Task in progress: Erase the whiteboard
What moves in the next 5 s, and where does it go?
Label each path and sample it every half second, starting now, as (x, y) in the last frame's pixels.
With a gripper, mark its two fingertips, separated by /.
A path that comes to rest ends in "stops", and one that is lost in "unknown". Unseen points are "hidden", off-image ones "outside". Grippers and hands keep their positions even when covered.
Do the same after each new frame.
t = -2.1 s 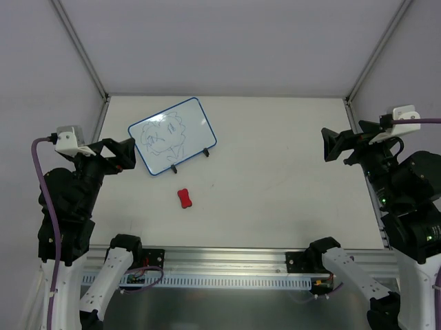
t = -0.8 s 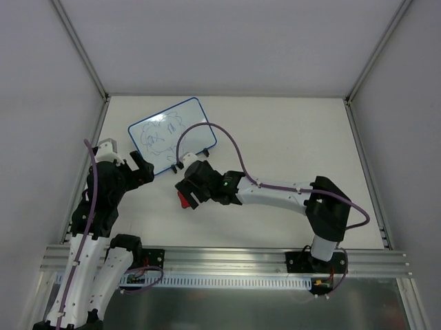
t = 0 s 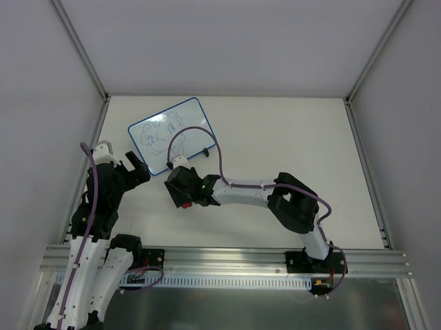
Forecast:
blue-framed whiteboard: (172, 136) (172, 136) (172, 136) (172, 136) (172, 136) (172, 136) (172, 136) (172, 135) (172, 132) (163, 128) (161, 119)
red bone-shaped eraser: (185, 198) hidden hidden (226, 184) (224, 184) (221, 182) stops
robot's left gripper: (121, 173)/(146, 164) (121, 175)/(146, 166) (128, 174)/(153, 166) (118, 147)/(140, 139) (122, 135)/(136, 130) (130, 133)/(139, 130) (134, 131)/(139, 130) (138, 129)/(138, 128) (137, 124)/(137, 124) (130, 105)/(131, 105) (126, 98)/(127, 98)
robot's right gripper: (177, 197)/(191, 189) (182, 199)/(192, 194) (205, 191)/(211, 188) (226, 186)/(231, 181) (224, 184)/(228, 178) (221, 183)/(225, 177) (220, 183)/(224, 178) stops

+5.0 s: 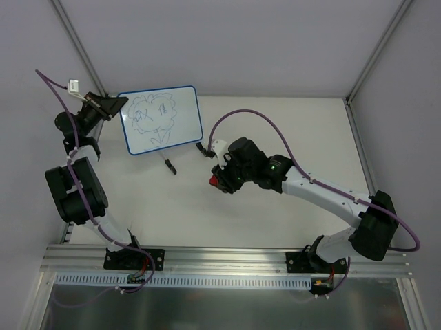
blue-framed whiteboard: (161, 119) (190, 125) (205, 140) (215, 154) (220, 161) (224, 171) (226, 179) (227, 184) (225, 182) (223, 180) (221, 179)
red bone-shaped eraser: (218, 183) (225, 172) (231, 163) (235, 157) (227, 150) (227, 152) (238, 156) (218, 152) (238, 169) (229, 163) (228, 163)
robot's left gripper: (125, 97)/(126, 96) (158, 97)/(158, 97) (192, 122)/(193, 122) (194, 130)/(195, 130) (192, 131)/(192, 131) (198, 142)/(199, 142) (200, 148)/(201, 148) (207, 147)/(208, 147) (205, 147)/(206, 146) (204, 141)/(205, 141) (206, 139)/(207, 139)
robot's right gripper: (219, 186)/(223, 180) (226, 174)/(231, 169) (237, 147)/(244, 144) (237, 153)/(243, 153) (224, 149)/(230, 149) (222, 151)/(227, 151) (240, 160)/(245, 161) (214, 154)/(220, 152) (243, 175)/(248, 175) (228, 164)/(233, 163) (212, 160)/(217, 159)

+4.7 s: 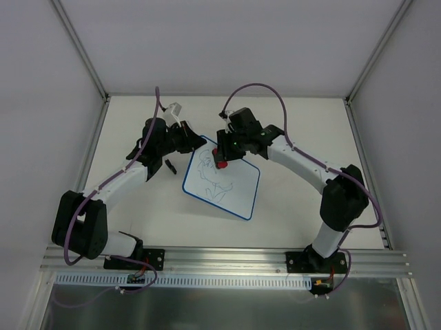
blue-framed whiteboard: (222, 179) (221, 179) (217, 177) (212, 179) (210, 181) (209, 177) (209, 173) (209, 173) (208, 175) stops
red bone-shaped eraser: (220, 158) (232, 165) (228, 162) (210, 159) (208, 167) (217, 170) (212, 159) (212, 151) (222, 154) (219, 162) (202, 162)
robot's left gripper: (205, 140)/(206, 140) (206, 140)/(207, 140) (204, 139)/(205, 139) (202, 137)/(204, 137) (204, 138)/(205, 138) (201, 135)/(202, 135) (203, 130)/(204, 130) (204, 130)/(205, 130) stops
robot's right gripper: (217, 160)/(222, 159) (221, 164)/(226, 163) (234, 171)/(239, 171) (202, 157)/(208, 155) (205, 173)/(210, 170) (215, 173)/(220, 172) (207, 156)/(212, 154) (204, 153)/(210, 151) (219, 155)/(225, 155) (223, 166)/(228, 165) (197, 160)/(202, 157)

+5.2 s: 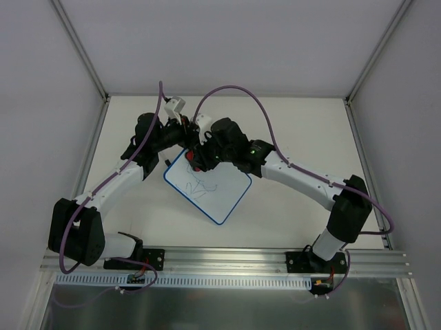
blue-framed whiteboard: (207, 177) (206, 177) (203, 177) (201, 166) (208, 153) (205, 159) (205, 159) (203, 157) (199, 153) stops
red bone-shaped eraser: (194, 161) (200, 170) (205, 173) (219, 189) (215, 185) (207, 158) (190, 166) (203, 173) (215, 176) (196, 159) (185, 149)
robot's left gripper: (207, 133)/(208, 133) (202, 132)/(203, 133) (198, 132)/(200, 133) (201, 124)/(202, 124) (208, 113)/(209, 114) (197, 121)/(198, 121) (193, 121)/(194, 121) (190, 120)/(191, 120) stops
robot's right gripper: (192, 163)/(196, 159) (200, 172)/(204, 169) (203, 177)/(207, 174) (215, 190)/(220, 188) (213, 187)/(218, 184) (205, 158)/(211, 156) (186, 167)/(191, 164) (198, 174)/(204, 172) (215, 179)/(220, 177) (191, 159)/(196, 157) (181, 150)/(187, 147)

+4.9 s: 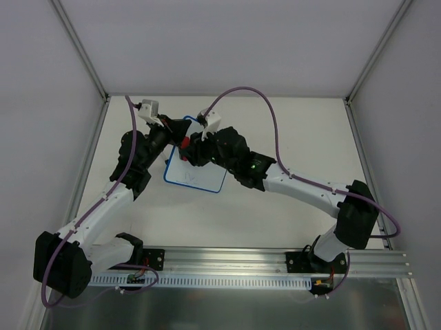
red bone-shaped eraser: (185, 148) (194, 157) (216, 176) (209, 176) (187, 173) (186, 177) (199, 184) (197, 178) (184, 164) (192, 179) (191, 181)
robot's right gripper: (181, 150)/(187, 147) (184, 158)/(190, 155) (214, 178)/(219, 176) (202, 179)/(206, 176) (180, 179)/(183, 174) (180, 176)/(183, 170) (203, 189)/(206, 184) (195, 182)/(199, 177) (182, 166)/(186, 161) (191, 184)/(194, 178) (190, 185)/(193, 179)

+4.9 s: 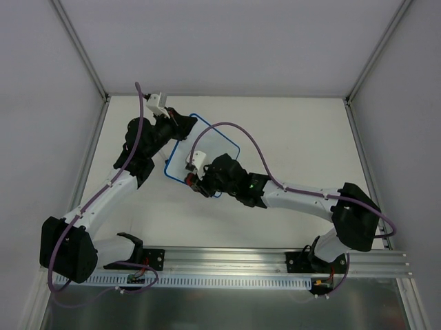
blue-framed whiteboard: (202, 156) (204, 159) (205, 159) (205, 159) (204, 155) (204, 156) (199, 150) (193, 138) (187, 125) (181, 113) (183, 121)
red bone-shaped eraser: (193, 182) (180, 173) (181, 177) (187, 183) hidden (238, 173) (263, 183) (268, 190) stops
robot's left gripper: (195, 117)/(196, 118) (198, 120)/(199, 120) (198, 120)/(199, 120) (198, 120)/(199, 120) (197, 116)/(198, 116) (198, 118)/(199, 118) (192, 113)/(193, 114) (176, 103)/(177, 103) (167, 91)/(168, 91) (158, 81)/(159, 81) (160, 91)/(161, 91)
robot's right gripper: (191, 185)/(194, 180) (180, 175)/(183, 168) (181, 178)/(185, 172) (188, 183)/(191, 177) (215, 198)/(218, 193) (229, 181)/(233, 177) (264, 183)/(270, 182) (260, 191)/(278, 190) (260, 185)/(282, 182) (260, 186)/(281, 181) (258, 184)/(279, 178)

